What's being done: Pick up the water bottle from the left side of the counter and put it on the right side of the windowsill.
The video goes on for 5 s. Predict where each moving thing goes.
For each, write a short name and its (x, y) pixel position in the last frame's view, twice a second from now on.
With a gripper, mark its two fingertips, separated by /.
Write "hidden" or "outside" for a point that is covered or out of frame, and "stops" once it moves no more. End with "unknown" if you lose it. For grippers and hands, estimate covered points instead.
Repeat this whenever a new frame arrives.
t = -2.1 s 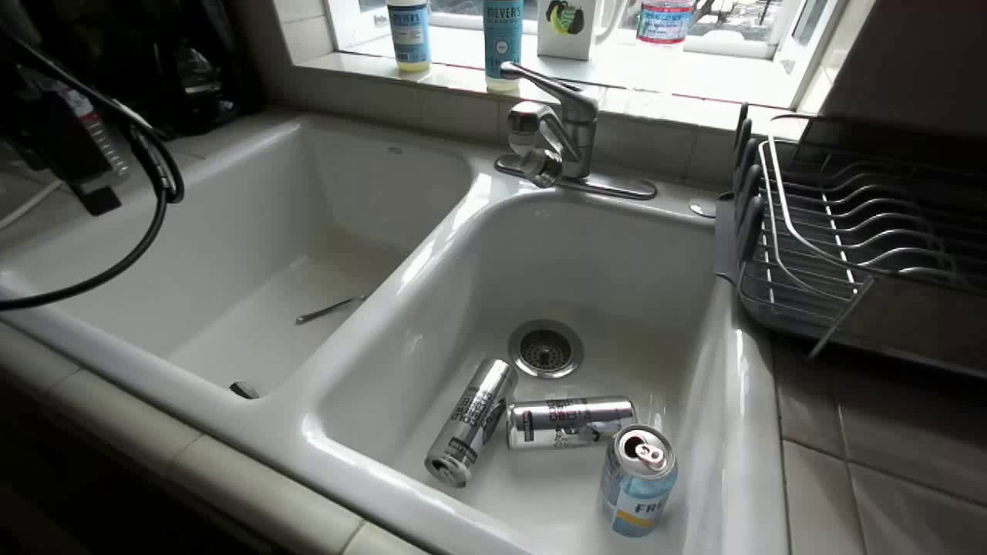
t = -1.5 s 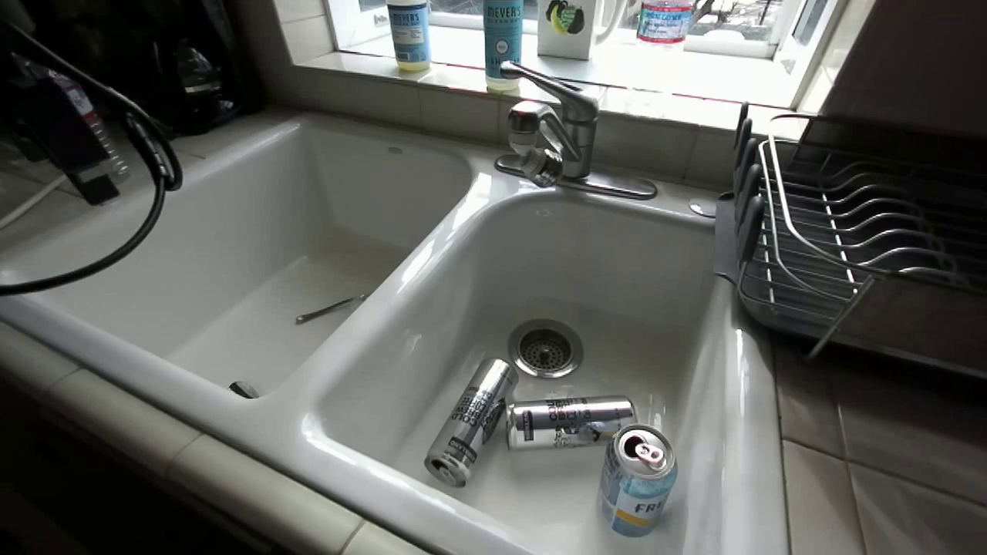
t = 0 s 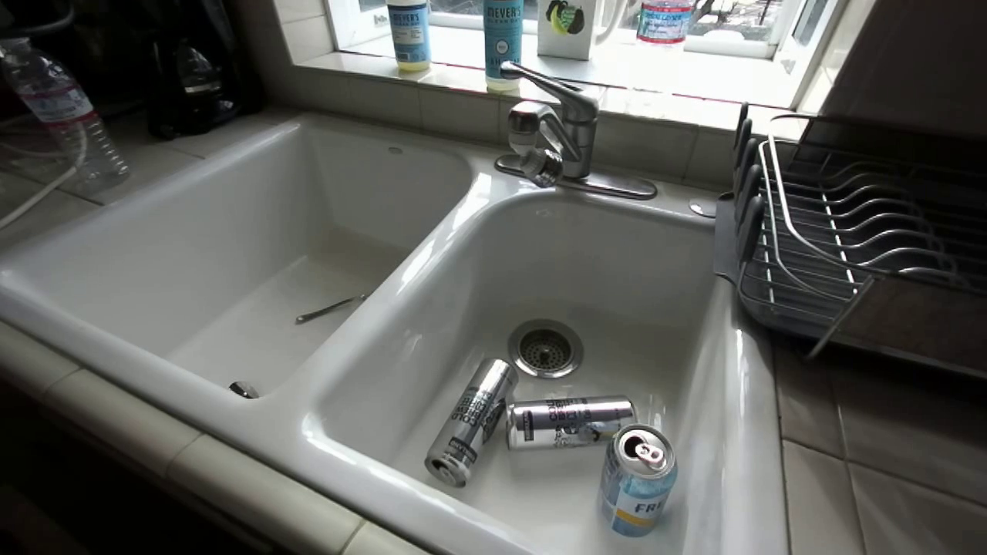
clear plastic water bottle: (65, 116) (65, 116) (65, 116) (65, 116) (65, 116) (65, 116) (91, 110) (141, 100) (190, 89) (300, 93) (393, 85)
black robot gripper: outside (0, 46)/(37, 23) (0, 55)/(46, 31) (0, 55)/(43, 34) (1, 54)/(37, 36) (2, 52)/(30, 39) (30, 43)/(54, 33) (82, 29)/(106, 21) (134, 15)/(158, 8) (253, 17)/(279, 12) outside

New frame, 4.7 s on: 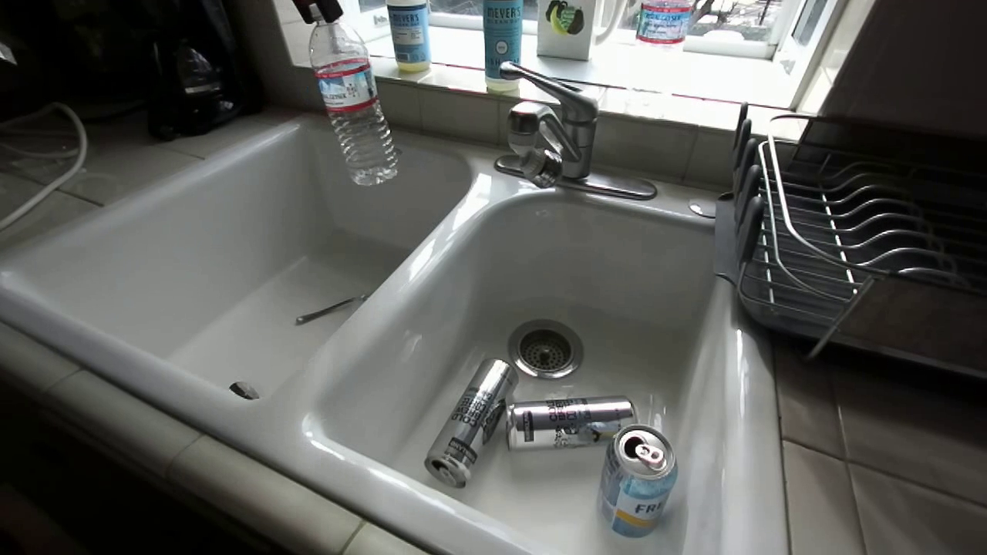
clear plastic water bottle: (350, 97) (415, 78) (459, 51) (501, 23) (537, 3) (556, 3) (569, 3) (568, 3) (570, 13) (570, 22) (564, 27)

